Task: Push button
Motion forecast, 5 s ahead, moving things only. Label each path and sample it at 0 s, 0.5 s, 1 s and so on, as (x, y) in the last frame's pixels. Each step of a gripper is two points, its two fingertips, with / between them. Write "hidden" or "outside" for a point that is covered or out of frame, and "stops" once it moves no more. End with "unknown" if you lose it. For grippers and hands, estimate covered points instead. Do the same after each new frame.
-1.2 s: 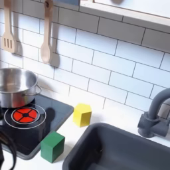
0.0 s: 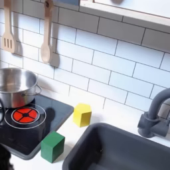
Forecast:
black robot gripper: outside outside (2, 130)/(0, 127) (9, 97)/(0, 94) (11, 70)/(1, 68) (8, 51)/(5, 51) (10, 42)/(8, 42) outside outside outside outside

